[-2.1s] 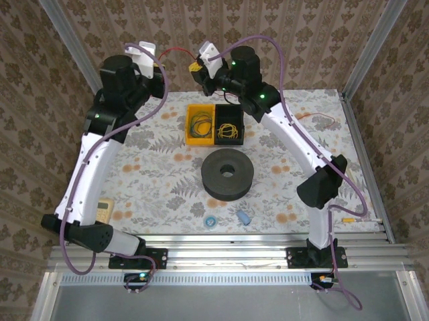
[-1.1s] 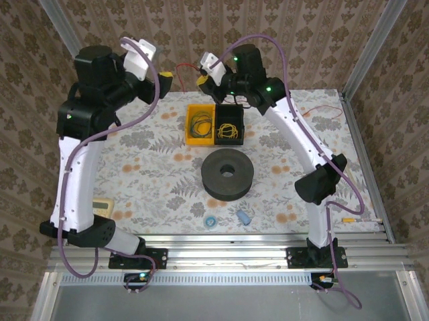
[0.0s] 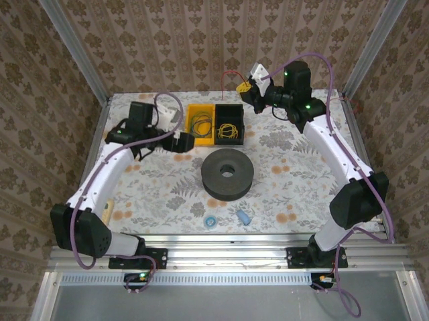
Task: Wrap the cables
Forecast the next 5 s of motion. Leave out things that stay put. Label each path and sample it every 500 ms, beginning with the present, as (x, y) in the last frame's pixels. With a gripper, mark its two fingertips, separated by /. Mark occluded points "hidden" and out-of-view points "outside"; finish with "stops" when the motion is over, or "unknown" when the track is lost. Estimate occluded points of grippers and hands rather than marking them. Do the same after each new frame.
dark grey cable spool: (227, 175) (227, 175) (227, 175) (232, 172) (212, 167) (185, 160) (179, 157) stops
thin red cable: (288, 106) (288, 106) (288, 106) (288, 106) (288, 107) (288, 107) (288, 107) (288, 108) (285, 110) (272, 120) (266, 124)
robot's left gripper: (173, 136)/(193, 141) (195, 162)/(209, 160) (204, 165)/(214, 163) (214, 163)/(214, 163) (202, 149)/(202, 149) (184, 148)/(184, 148) (182, 147)/(183, 147) (178, 138)/(188, 140) (132, 144)/(159, 146) (146, 158)/(160, 159) (164, 160)/(164, 160)
robot's right gripper: (237, 90)/(238, 89) (236, 86)/(237, 86) (235, 91)/(236, 90) (236, 91)/(236, 90) (237, 91)/(237, 91) (237, 92)/(238, 91) (238, 93)/(238, 92) (238, 94)/(238, 93) (237, 96)/(237, 95) (206, 116)/(206, 115) (198, 126)/(198, 125)

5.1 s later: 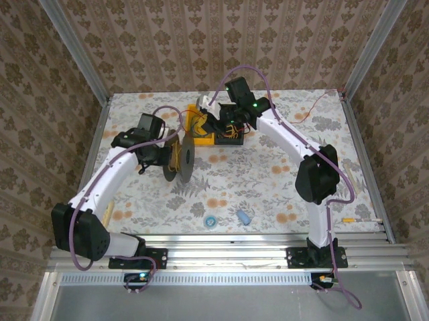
dark grey cable spool: (179, 156) (185, 154) (186, 155) (186, 155) (187, 156) (186, 157) (187, 156) (188, 155) stops
thin red cable: (265, 124) (264, 124) (266, 124) (268, 123) (269, 122) (269, 122) (271, 122) (273, 123) (270, 141) (280, 159) (284, 166)
robot's left gripper: (165, 159)/(165, 159) (171, 156)/(172, 156) (174, 155)/(175, 155) (171, 153)/(178, 155) (169, 152)/(176, 153) (170, 152)/(177, 153) (172, 153)/(176, 153) (175, 150)/(176, 150) (176, 147)/(177, 147) (177, 145)/(178, 145) (176, 144)/(180, 145)
robot's right gripper: (199, 126)/(199, 126) (200, 127)/(200, 127) (200, 126)/(201, 125) (204, 124)/(204, 123) (203, 130)/(203, 130) (200, 132)/(200, 131) (200, 131)/(200, 130) (200, 122)/(200, 122) (201, 134)/(201, 134) (204, 146)/(204, 145) (203, 148)/(203, 148)

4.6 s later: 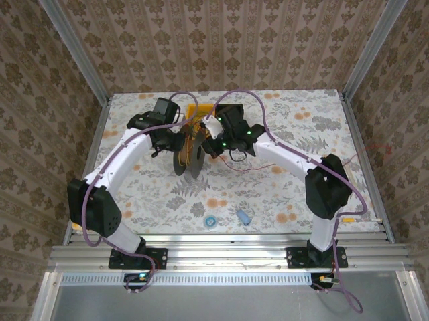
dark grey cable spool: (190, 152) (189, 152) (189, 152) (189, 152) (189, 152) (190, 152) (191, 152) (190, 151) (186, 150) (181, 145) (175, 139)
thin red cable: (282, 162) (284, 167) (286, 169) (285, 167) (285, 168) (285, 168) (285, 168) (285, 163) (285, 142) (280, 143) (276, 145)
robot's left gripper: (177, 145)/(178, 145) (176, 144)/(181, 145) (171, 141)/(186, 143) (174, 139)/(189, 141) (178, 140)/(188, 142) (181, 140)/(186, 141) (182, 141)/(184, 141) (182, 141)/(184, 141) (178, 138)/(179, 139) (172, 137)/(173, 138) (165, 131)/(166, 131)
robot's right gripper: (203, 146)/(204, 146) (203, 149)/(203, 149) (204, 151)/(204, 150) (202, 148)/(202, 148) (201, 149)/(201, 149) (201, 150)/(201, 149) (200, 150)/(200, 150) (204, 141)/(205, 141) (209, 125)/(211, 123) (215, 128)/(216, 126) (219, 128)/(220, 128)

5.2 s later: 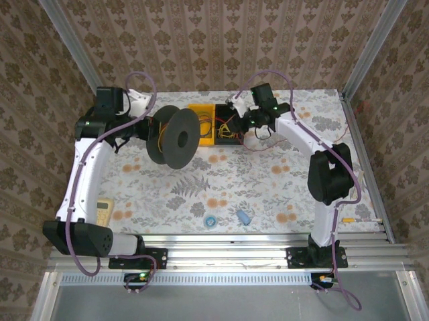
dark grey cable spool: (173, 137) (176, 138) (182, 149) (182, 148) (184, 150) (183, 155) stops
thin red cable: (274, 145) (276, 148) (278, 141) (279, 152) (278, 154) stops
robot's left gripper: (158, 127)/(159, 127) (162, 128)/(163, 128) (173, 136)/(175, 137) (173, 136)/(174, 136) (174, 139)/(176, 139) (174, 136)/(179, 137) (171, 135)/(180, 137) (173, 140)/(182, 142) stops
robot's right gripper: (226, 125)/(227, 125) (230, 124)/(230, 124) (220, 120)/(220, 119) (220, 134)/(221, 134) (219, 137)/(219, 137) (218, 139)/(218, 139) (214, 135)/(214, 135) (213, 137)/(214, 137) (216, 141)/(216, 141) stops

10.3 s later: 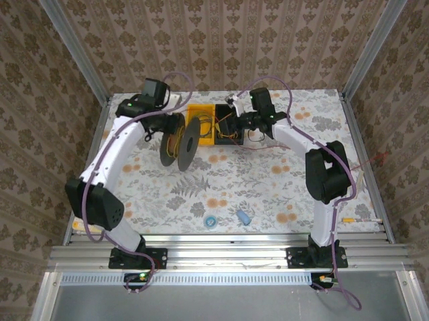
dark grey cable spool: (180, 142) (166, 119) (164, 119) (169, 114) (175, 110) (176, 94) (174, 82) (170, 77) (158, 69) stops
thin red cable: (278, 146) (257, 122) (251, 124) (247, 132) (242, 140) (234, 152) (225, 158) (228, 164) (231, 162) stops
robot's left gripper: (173, 126)/(175, 126) (156, 101)/(158, 101) (153, 101)/(154, 101) (157, 106)/(159, 106) (159, 95)/(160, 96) (159, 80)/(161, 80) (155, 71)/(156, 71) (150, 67)/(151, 66) (137, 60)/(139, 60) stops
robot's right gripper: (216, 126)/(220, 123) (215, 116)/(222, 110) (218, 124)/(221, 121) (221, 116)/(221, 115) (215, 122)/(215, 122) (205, 140)/(205, 140) (202, 143)/(204, 141) (203, 153)/(205, 151) (208, 160)/(210, 158) (230, 151)/(238, 145) (233, 176)/(243, 172)

